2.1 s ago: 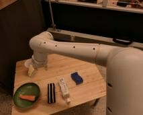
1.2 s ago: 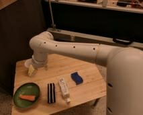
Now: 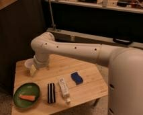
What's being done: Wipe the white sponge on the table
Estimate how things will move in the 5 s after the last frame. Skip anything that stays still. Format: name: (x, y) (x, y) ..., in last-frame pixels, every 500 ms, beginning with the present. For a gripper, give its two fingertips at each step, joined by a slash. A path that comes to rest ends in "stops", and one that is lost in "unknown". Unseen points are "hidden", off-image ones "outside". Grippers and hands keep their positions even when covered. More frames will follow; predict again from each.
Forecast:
robot's right gripper: (46, 70)/(32, 77) (62, 66)/(49, 72) (78, 65)/(66, 70) (78, 65)/(65, 70) (81, 70)/(69, 76) (88, 76)/(78, 80) (83, 75)/(73, 80) (79, 75)/(69, 81) (82, 73)/(72, 78) (83, 75)/(73, 79) (82, 75)/(72, 80)

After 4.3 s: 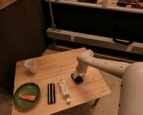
blue sponge: (77, 78) (77, 78) (77, 78) (77, 78) (77, 78) (77, 78) (77, 78) (78, 77) (80, 76) (85, 75) (89, 76)
robot's right gripper: (83, 74)/(73, 79) (83, 75)/(73, 79) (81, 76)/(72, 82) (81, 76)/(71, 82) (81, 75)/(71, 81) (81, 75)/(71, 80) (80, 76)/(73, 80) (80, 75)/(73, 79) (81, 73)/(74, 76) (88, 73)/(81, 75) (93, 75)/(85, 77)

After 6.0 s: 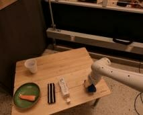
blue sponge: (90, 86) (85, 88) (81, 89) (77, 88) (75, 81) (81, 77) (85, 74) (92, 77) (95, 81) (91, 85) (86, 87)
robot's right gripper: (92, 85)/(84, 87) (87, 88)/(79, 91) (82, 88)/(74, 92) (80, 85)/(72, 89) (77, 78)/(70, 82) (82, 74)/(75, 77) (88, 72)/(80, 74) (95, 75)/(87, 78) (98, 79)/(90, 81) (94, 88)/(86, 90) (88, 89)/(80, 92)

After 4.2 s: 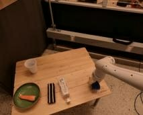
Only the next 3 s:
blue sponge: (95, 83) (89, 86) (83, 88) (79, 90) (77, 87) (76, 82) (79, 77)
robot's right gripper: (97, 82)/(89, 84) (92, 90)/(84, 92) (85, 89)/(78, 92) (80, 87)/(72, 91) (78, 84)/(71, 87) (77, 81)/(71, 84) (79, 76)/(75, 78)

